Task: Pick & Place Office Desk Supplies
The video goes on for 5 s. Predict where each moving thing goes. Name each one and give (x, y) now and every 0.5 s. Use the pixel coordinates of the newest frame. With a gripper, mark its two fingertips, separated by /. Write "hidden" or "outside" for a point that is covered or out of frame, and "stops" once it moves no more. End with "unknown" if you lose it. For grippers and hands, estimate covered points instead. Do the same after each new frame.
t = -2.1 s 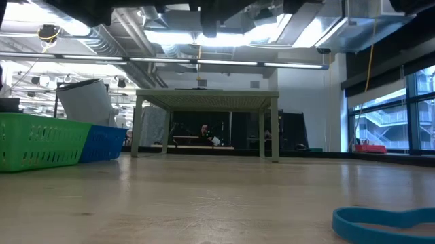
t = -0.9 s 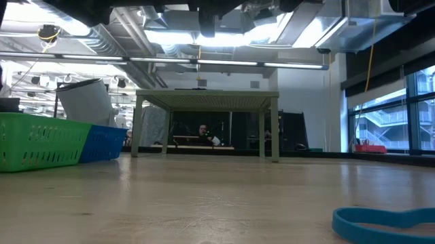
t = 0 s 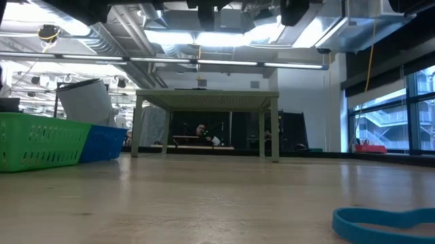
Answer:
small black stick-shaped item: (206, 11) (235, 62) (147, 89) (76, 111) hidden hidden hidden hidden hidden hidden hidden
robot's left gripper: outside (243, 60)/(243, 60) (127, 95)/(128, 95) (69, 117)/(69, 118) (61, 132)/(61, 132) (81, 115)/(86, 117) (160, 70)/(167, 63) (208, 46)/(212, 29) (200, 43)/(201, 22) (199, 29)/(198, 6) (199, 29)/(198, 7)

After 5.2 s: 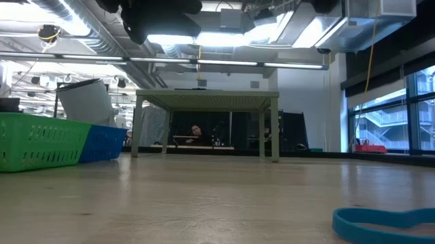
teal rubber band: (390, 226) (390, 226) (390, 226) (390, 226) (394, 224) (373, 183) (310, 86) (259, 10) (261, 10) (267, 9) (268, 8)
robot's left gripper: (199, 30)/(199, 9) (198, 33)/(197, 13) (199, 35)/(199, 15) (202, 40)/(204, 22) (202, 40)/(204, 21) (204, 36)/(207, 16) outside outside (248, 11)/outside outside outside
robot's right gripper: outside outside/(339, 46) outside/(388, 172) outside/(378, 207) outside/(425, 225) (377, 141)/(374, 141) (289, 11)/(288, 12) (263, 3)/(263, 4) outside stops

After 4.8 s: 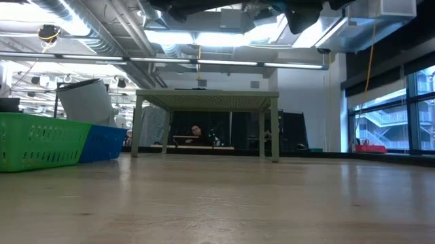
teal rubber band: (268, 8) (268, 9) (268, 9) (268, 9) (267, 10) (257, 16) (200, 39) (111, 81) (73, 113) (65, 126) hidden
robot's left gripper: outside outside outside outside outside outside (197, 18)/(197, 18) (102, 69)/(102, 69) (71, 105)/(71, 105) (60, 115)/(65, 115) (71, 104)/(84, 104)
robot's right gripper: outside outside outside outside outside/(266, 1) outside outside outside outside outside/(293, 8) (293, 8)/(287, 18)

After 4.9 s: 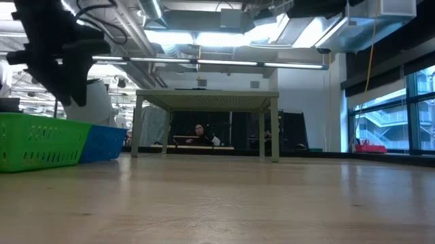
blue plastic basket: (92, 143) (92, 143) (92, 143) (96, 144) (106, 142) (132, 134) (156, 121) (167, 108) (186, 92) (212, 73) (236, 62)
robot's left gripper: (69, 107)/(82, 107) (116, 106)/(129, 102) (117, 129)/(132, 128) (118, 143)/(126, 143) (127, 142)/(129, 142) (159, 128)/(161, 128) (182, 97)/(183, 96) (175, 88)/(175, 88) (201, 44)/(201, 43) (241, 15)/(241, 15) (248, 48)/(248, 48)
robot's right gripper: (295, 6)/(288, 17) (292, 17)/(287, 26) (292, 18)/(287, 26) (293, 19)/(287, 27) (294, 21)/(288, 28) (295, 20)/(288, 28) (295, 20)/(288, 28) (295, 20)/(288, 28) (295, 20)/(288, 28) (304, 11)/(298, 20) (303, 12)/(297, 21)

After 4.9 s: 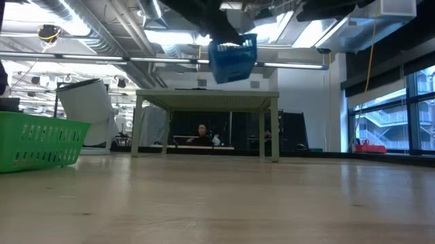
blue plastic basket: (233, 58) (248, 76) (249, 76) (248, 78) (251, 78) stops
robot's left gripper: (244, 43)/(244, 43) (259, 68)/(259, 68) (258, 68)/(258, 68) (259, 72)/(260, 72) (261, 68)/(262, 68) (263, 64)/(265, 65) (257, 32)/(260, 28) (167, 46)/(175, 33) (91, 84)/(109, 78) (66, 119)/(83, 123) (36, 159)/(44, 167)
robot's right gripper: (304, 11)/(298, 20) (302, 16)/(297, 24) (303, 17)/(297, 25) (303, 17)/(297, 25) (303, 18)/(297, 25) (304, 19)/(298, 26) (307, 25)/(302, 33) stops

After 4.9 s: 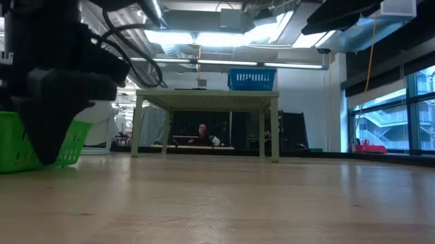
green plastic basket: (36, 142) (54, 142) (111, 123) (177, 73) (191, 36) (201, 64) (202, 74) (206, 77) stops
robot's left gripper: (34, 153)/(46, 162) (43, 165)/(44, 166) (95, 145)/(96, 145) (163, 97)/(162, 96) (180, 48)/(180, 48) (186, 72)/(186, 72) (193, 80)/(193, 80) (196, 87)/(196, 87) (203, 86)/(202, 87) (202, 86)/(202, 87) (204, 83)/(203, 84)
robot's right gripper: (309, 24)/(303, 34) (309, 24)/(303, 34) (309, 24)/(303, 34) (309, 24)/(303, 34) (308, 24)/(303, 34) (312, 29)/(305, 38) (315, 33)/(307, 41) stops

